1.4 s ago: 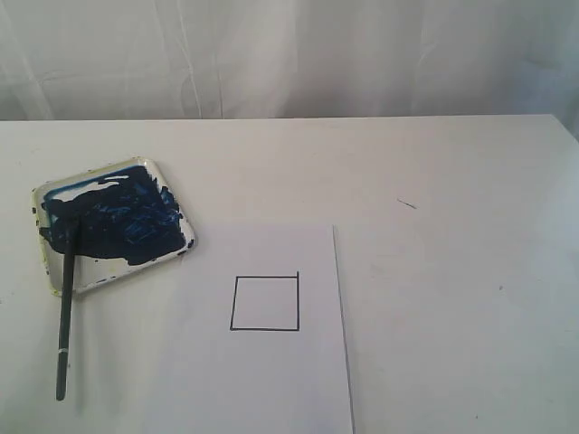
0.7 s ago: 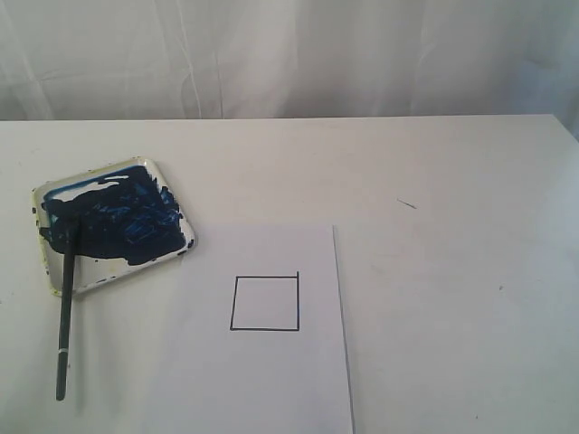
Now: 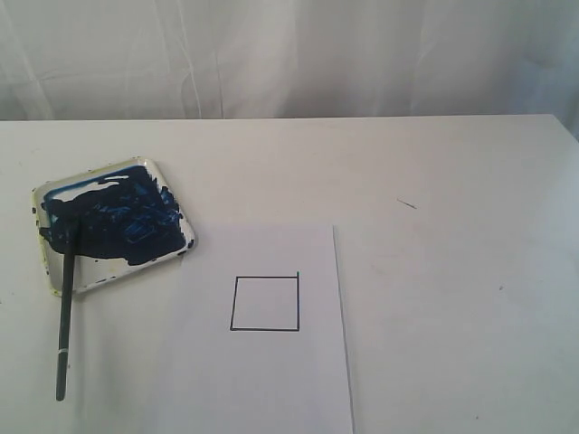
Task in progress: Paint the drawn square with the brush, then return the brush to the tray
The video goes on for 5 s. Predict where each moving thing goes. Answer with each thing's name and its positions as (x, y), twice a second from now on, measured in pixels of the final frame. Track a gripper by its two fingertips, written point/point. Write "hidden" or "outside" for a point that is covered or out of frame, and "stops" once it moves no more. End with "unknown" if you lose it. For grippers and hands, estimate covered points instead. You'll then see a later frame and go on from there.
robot's left gripper: outside outside outside outside outside/(14, 213) outside/(15, 214) outside/(15, 214) outside/(14, 215) outside/(14, 216) outside/(20, 215) outside/(20, 215)
robot's right gripper: outside outside (545, 12)/(574, 14) (404, 99)/(434, 80) (364, 190)/(374, 160) (348, 214)/(357, 184) (333, 203)/(349, 180) (336, 216)/(355, 196) (335, 215)/(354, 195) (325, 221)/(342, 201) (330, 230)/(348, 210)

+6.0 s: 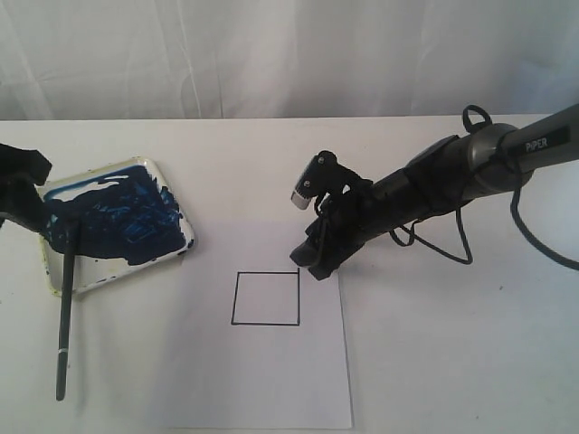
black paintbrush: (66, 306) (66, 306) (66, 306) (66, 306) (66, 306) (63, 306) (59, 301) (58, 281) (69, 248) (75, 228) (84, 218)
robot's left gripper: outside/(45, 223) outside/(48, 280) (24, 311)/(76, 303) (38, 329)/(87, 321) (38, 330)/(87, 323) (54, 328)/(71, 325) (46, 320)/(64, 318) (25, 330)/(41, 332) (30, 270)/(44, 275) (50, 249)/(60, 260) (30, 225)/(35, 238)

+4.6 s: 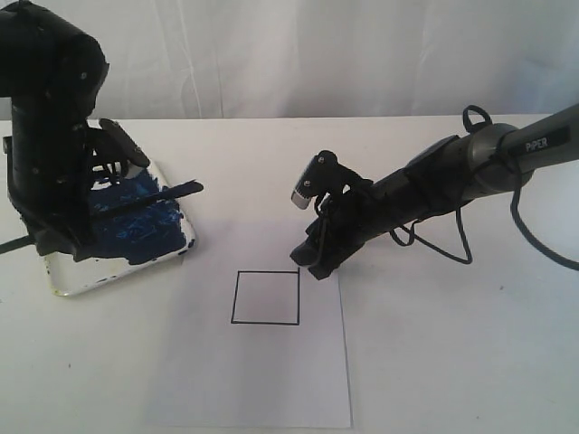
black paintbrush: (75, 224) (87, 216) (121, 234) (124, 251) (126, 268) (133, 263) (143, 260) (155, 258) (166, 256) (170, 257) (167, 263)
robot's left gripper: (38, 239)/(47, 251) (43, 220)/(47, 235) (80, 226)/(80, 242) (88, 243)/(86, 259) (94, 258)/(92, 273) (105, 254)/(103, 270) (115, 252)/(114, 267) (130, 251)/(128, 266) (137, 248)/(136, 263) (141, 248)/(140, 263) (137, 255)/(136, 270)

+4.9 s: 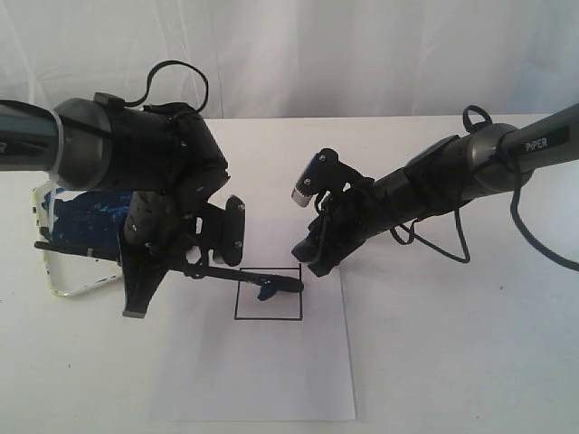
black paintbrush: (168, 265) (162, 255) (169, 261) (162, 258) (156, 256) (152, 255) (138, 250) (125, 246) (119, 235) (162, 245) (168, 242)
white paper with drawn square: (258, 318) (258, 318) (261, 319) (256, 317) (253, 316) (253, 316) (253, 316) (253, 316) (248, 312) (278, 325) (279, 325)
robot's left gripper: (140, 257)/(138, 272) (135, 248)/(135, 263) (141, 255)/(139, 270) (133, 255)/(132, 269) (128, 246)/(127, 261) (128, 247)/(126, 261) (111, 241)/(109, 255) (94, 235)/(92, 250) (96, 224)/(94, 239) (131, 230)/(128, 246) (140, 232)/(139, 247)

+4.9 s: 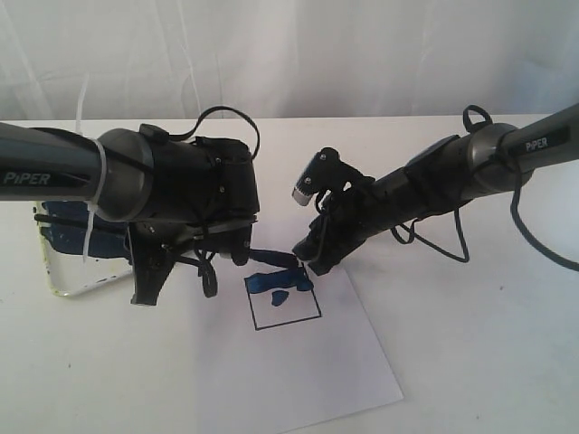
black paintbrush: (166, 240) (172, 253) (178, 262) (182, 270) (183, 275) (178, 266) (176, 262) stops
robot's left gripper: (139, 227)/(137, 243) (146, 243)/(144, 258) (151, 252)/(149, 267) (153, 260)/(150, 275) (153, 263)/(149, 278) (150, 253)/(147, 268) (150, 250)/(147, 265) (141, 245)/(139, 260) (148, 260)/(145, 275) (138, 248)/(136, 263) (143, 246)/(140, 261)

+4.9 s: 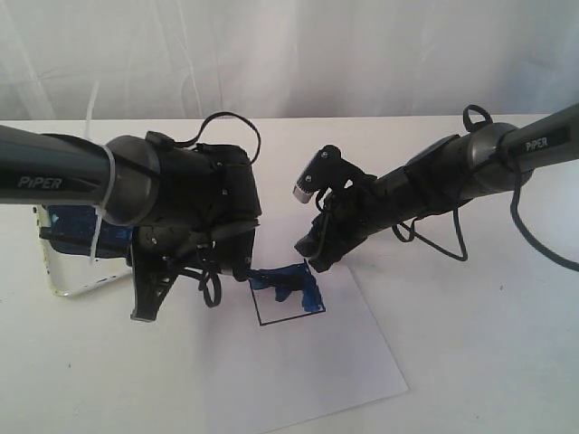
black paintbrush: (174, 260) (170, 263) (167, 266) (166, 265) (165, 263) (163, 256) (161, 247) (164, 256) (161, 255) (159, 252) (158, 249)
white paper with drawn square: (282, 321) (277, 319) (272, 317) (272, 316) (272, 314) (271, 311) stops
robot's left gripper: (142, 248)/(140, 263) (148, 256)/(144, 271) (135, 253)/(132, 268) (122, 245)/(118, 260) (136, 244)/(131, 260) (136, 243)/(131, 259) (135, 225)/(131, 241) (136, 242)/(132, 258) (135, 235)/(131, 251) stops

